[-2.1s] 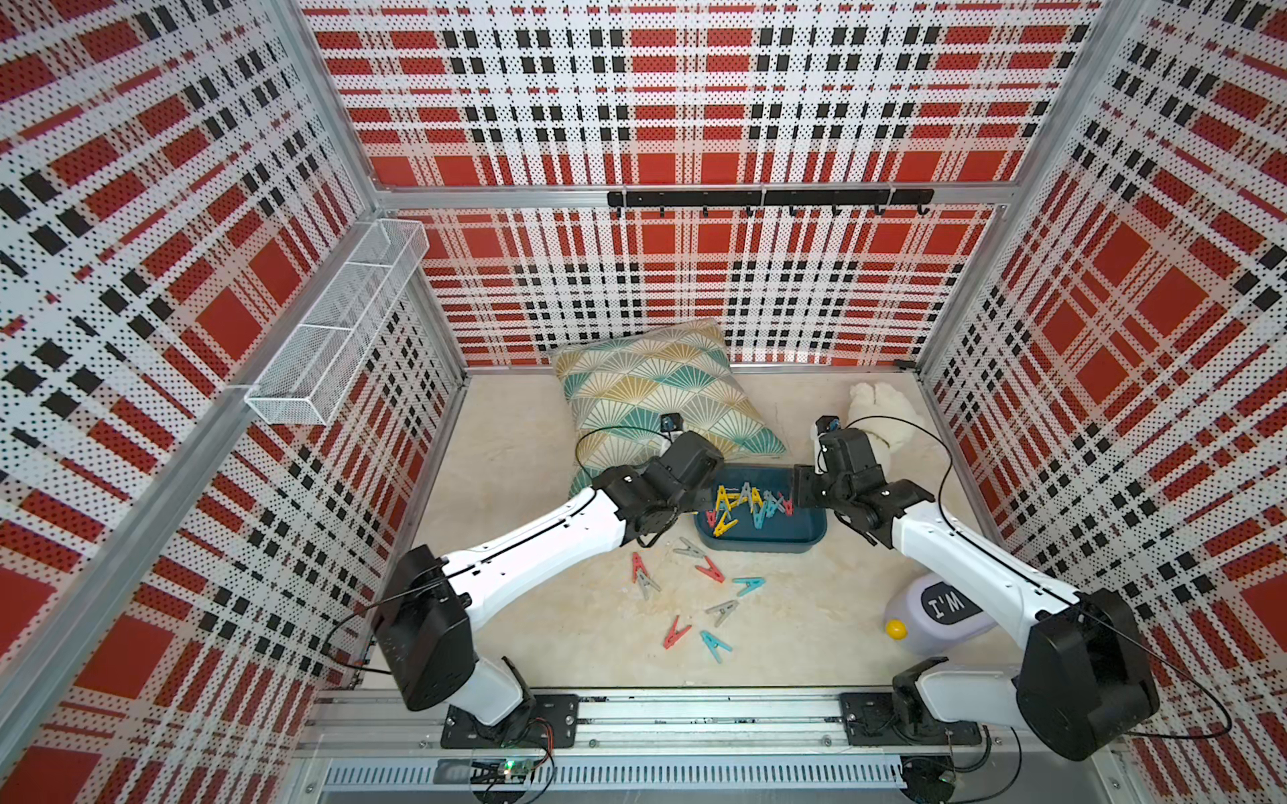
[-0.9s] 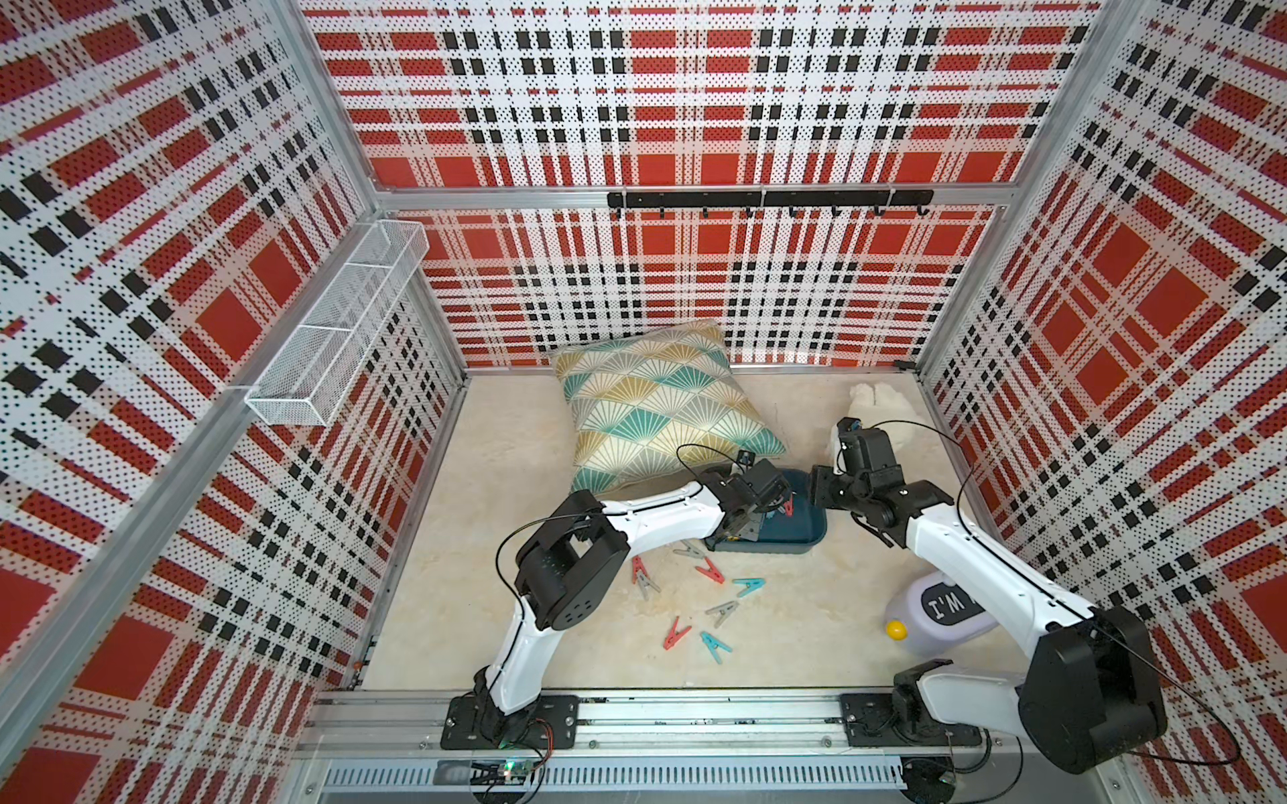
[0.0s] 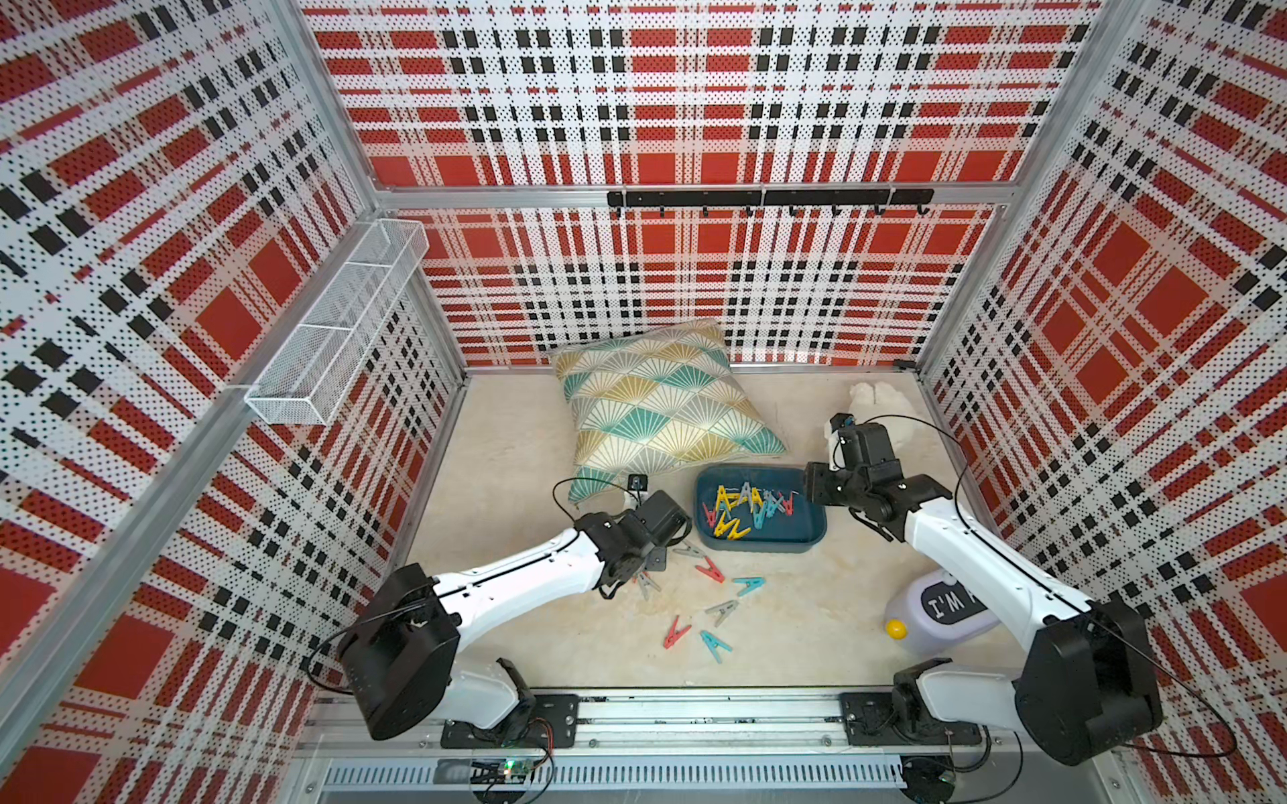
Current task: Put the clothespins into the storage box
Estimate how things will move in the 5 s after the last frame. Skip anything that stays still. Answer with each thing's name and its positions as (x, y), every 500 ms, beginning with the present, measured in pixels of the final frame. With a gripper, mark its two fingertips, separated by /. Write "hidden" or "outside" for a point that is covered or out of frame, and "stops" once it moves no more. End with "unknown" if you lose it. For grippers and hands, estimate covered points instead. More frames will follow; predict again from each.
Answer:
robot's left gripper: (635, 543)/(646, 544) (630, 559)/(641, 559) (625, 559)/(635, 559) (632, 554)/(642, 554) (635, 533)/(645, 532) (640, 540)/(649, 540) (632, 552)/(642, 552) (636, 552)/(640, 552) (690, 502)/(693, 502) (720, 516)/(723, 516) (719, 515)/(727, 518)

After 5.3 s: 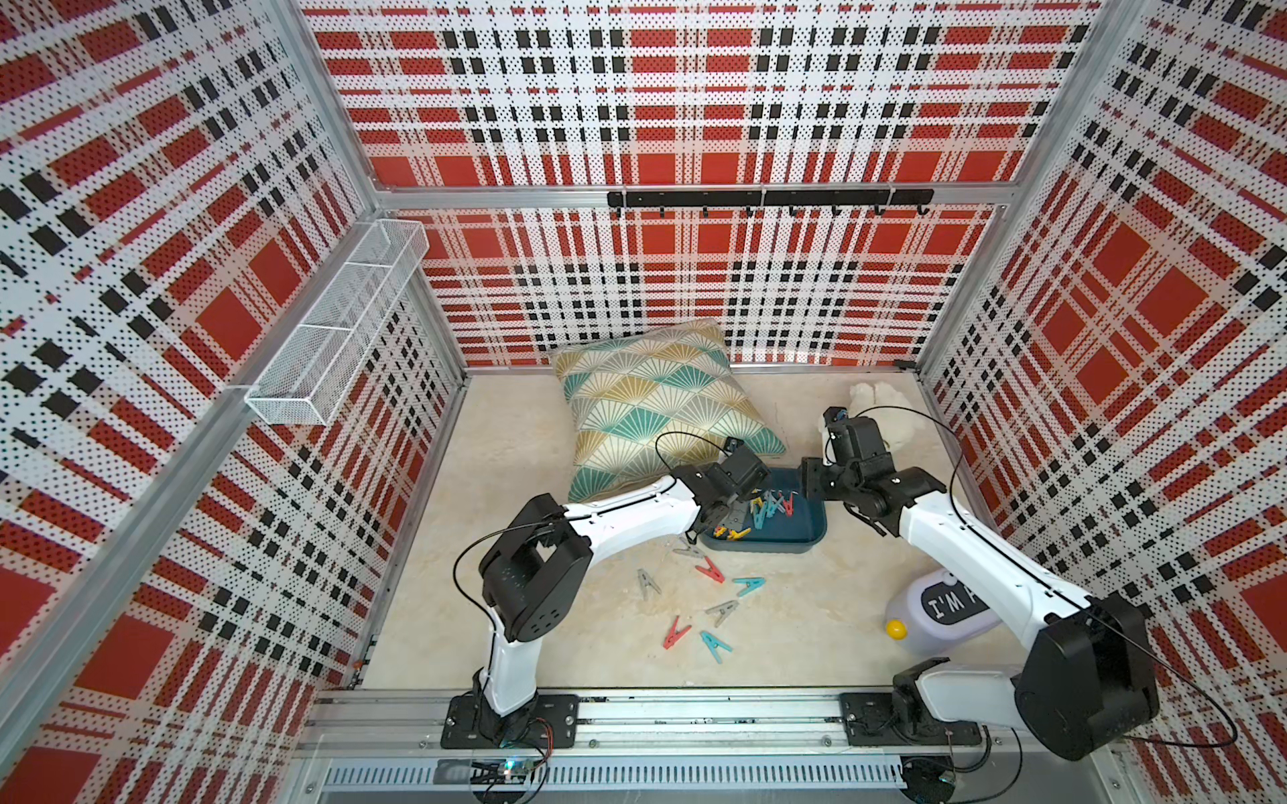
grey clothespin: (647, 585) (647, 585) hidden hidden hidden hidden hidden hidden hidden (762, 537) (762, 537)
robot's left gripper: (717, 502)/(726, 505) (636, 537)/(649, 538) (638, 596)/(654, 597) (638, 598)/(653, 598) (645, 591)/(648, 591) (688, 527)/(691, 527) (744, 515)/(747, 516) (762, 524)/(764, 525) (747, 523)/(756, 527) (701, 483)/(711, 486) (627, 536)/(638, 537)
robot's right gripper: (799, 473)/(824, 474) (795, 469)/(821, 470) (784, 464)/(809, 464) (782, 465)/(807, 464) (782, 465)/(807, 465) (781, 464)/(806, 464) (789, 463)/(816, 465) (795, 463)/(822, 465) (796, 464)/(823, 467) (778, 475)/(804, 473) (722, 588)/(745, 571)

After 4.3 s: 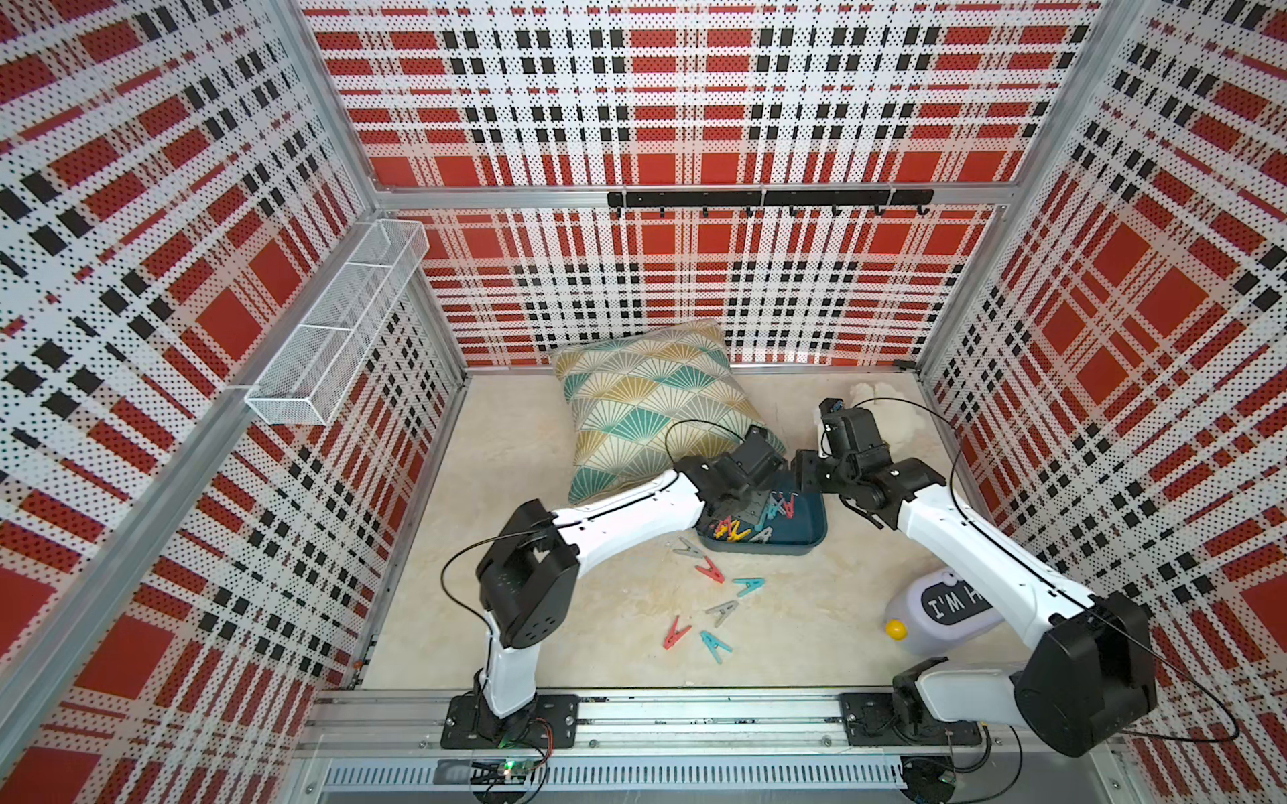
teal clothespin: (714, 645) (714, 645) (714, 645) (714, 645) hidden (716, 543) hidden hidden (794, 525) hidden hidden
robot's left gripper: (739, 492)/(749, 496) (652, 542)/(662, 545) (608, 530)/(619, 529) (608, 528)/(618, 528) (605, 525)/(615, 525) (601, 523)/(611, 523) (612, 521)/(622, 521) (631, 516)/(642, 516) (631, 510)/(642, 510) stops
robot's right gripper: (792, 466)/(818, 467) (739, 537)/(764, 527) (730, 656)/(749, 636) (731, 662)/(742, 649) (721, 652)/(726, 646) (710, 604)/(714, 600) (789, 508)/(794, 507) (793, 506)/(801, 505) (787, 487)/(803, 484) (735, 563)/(752, 553) (715, 638)/(736, 630)

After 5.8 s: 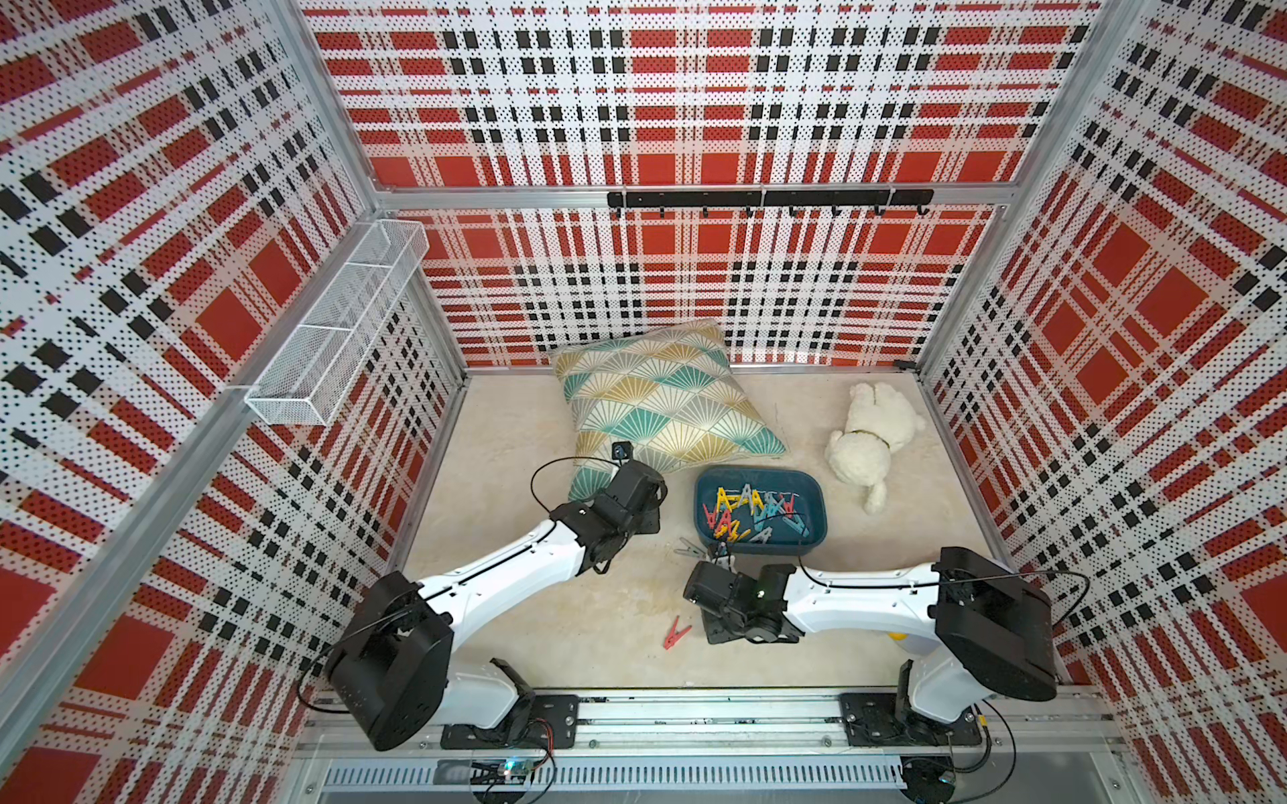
robot's right gripper: (714, 621)/(727, 618) (746, 619)/(756, 618) (750, 615)/(765, 612) (749, 604)/(768, 601) (738, 611)/(755, 607) (751, 609)/(755, 609) (766, 514)/(769, 514) (773, 510)/(775, 510) (795, 505)/(798, 505) (798, 512)/(810, 510) (761, 511)/(779, 506)

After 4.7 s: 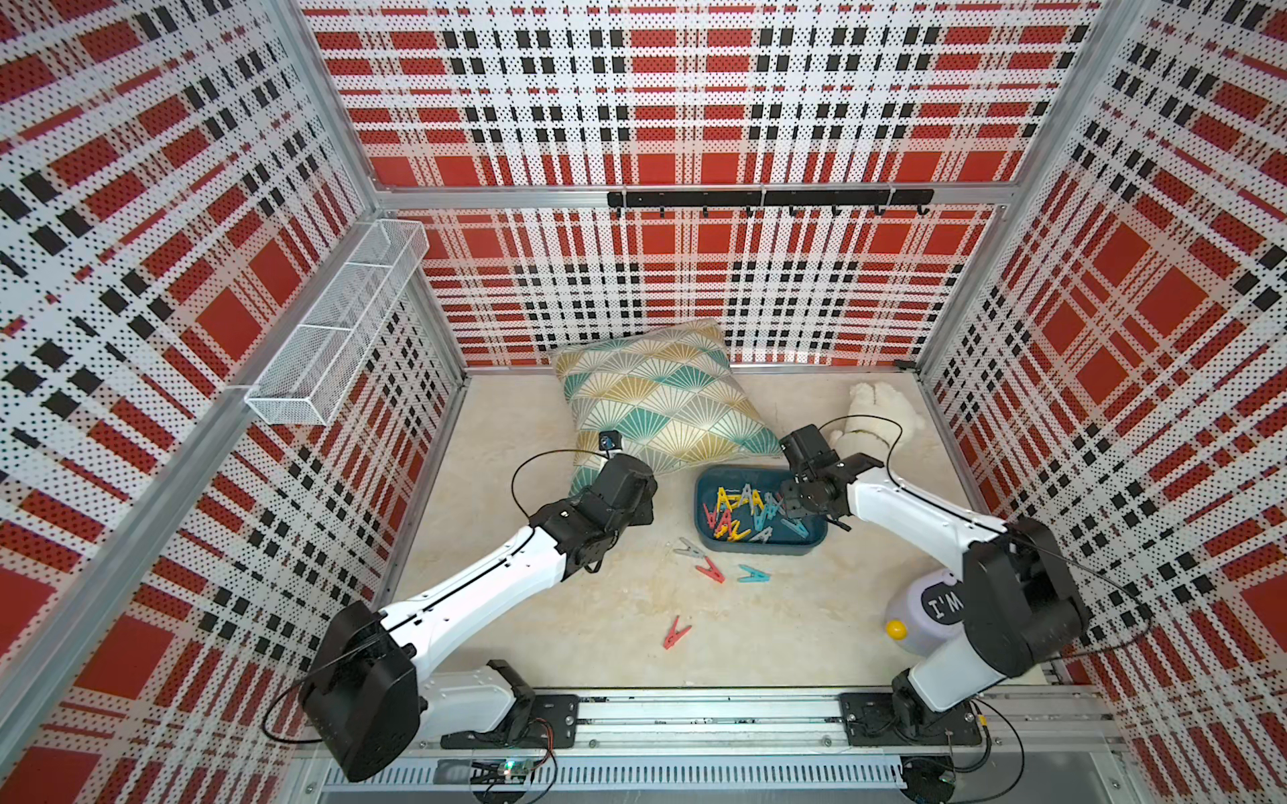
robot's left gripper: (627, 489)/(637, 489) (624, 490)/(634, 489) (625, 486)/(636, 486) (624, 487)/(634, 486) (624, 488)/(634, 487) (624, 488)/(634, 487) (623, 486)/(633, 485) (622, 486)/(632, 485) (622, 486)/(633, 485) (621, 485)/(631, 484) (640, 519)/(650, 519)
robot's right gripper: (797, 501)/(813, 500) (749, 563)/(765, 555) (735, 592)/(748, 580) (729, 586)/(742, 574) (734, 585)/(745, 574) (739, 585)/(745, 580) (743, 584)/(745, 582) (735, 524)/(737, 523) (728, 513)/(730, 512) (710, 516)/(721, 511) (716, 531)/(732, 523)

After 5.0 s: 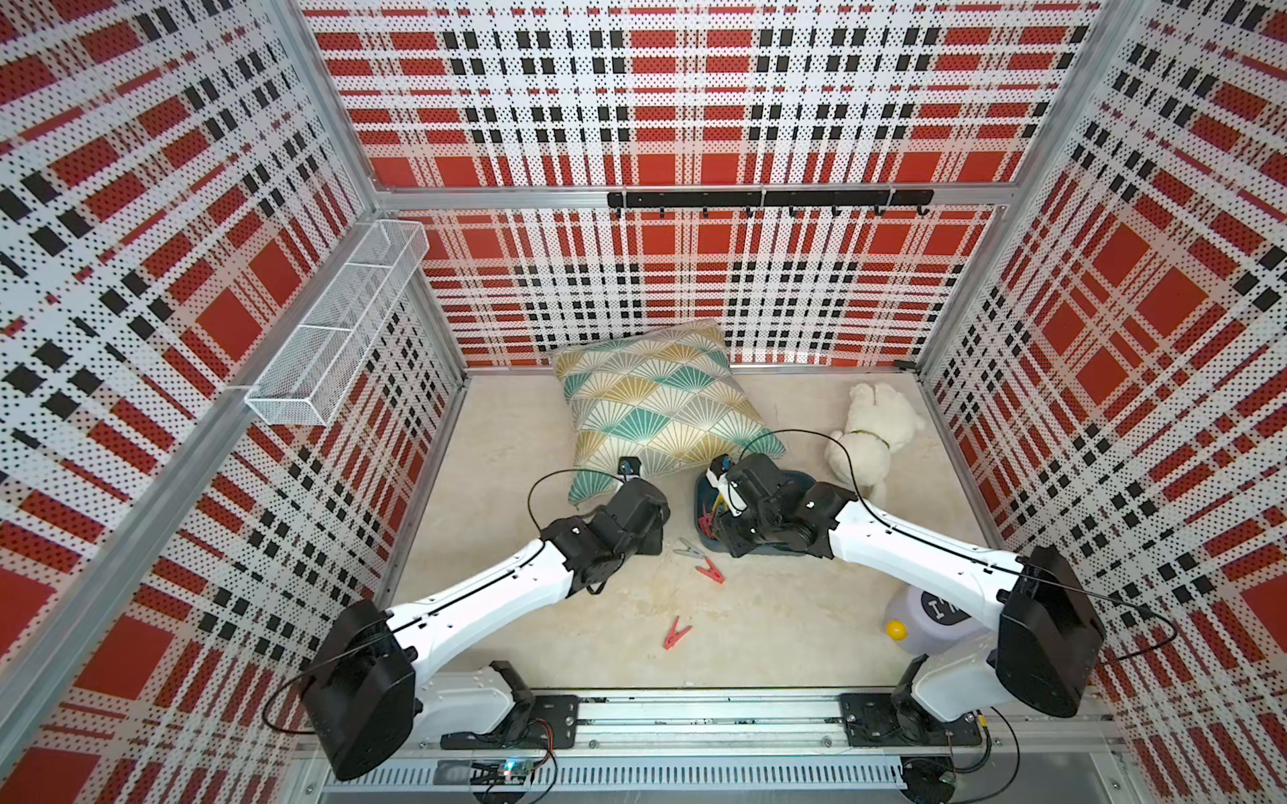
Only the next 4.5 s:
red clothespin: (676, 633) hidden hidden hidden hidden hidden hidden hidden hidden (732, 529)
robot's left gripper: (640, 519)/(650, 519) (677, 618)/(687, 621) (681, 611)/(691, 614) (668, 612)/(679, 615) (661, 619)/(673, 623) (661, 625)/(673, 629) (664, 627)/(667, 629) (721, 497)/(725, 497) (727, 507)/(732, 508) (729, 509)/(739, 512)
robot's right gripper: (716, 531)/(732, 523) (763, 504)/(780, 500) (763, 510)/(781, 506) (759, 509)/(778, 505) (759, 509)/(778, 505) (758, 509)/(777, 505) (758, 509)/(777, 505) (778, 501)/(798, 499) stops

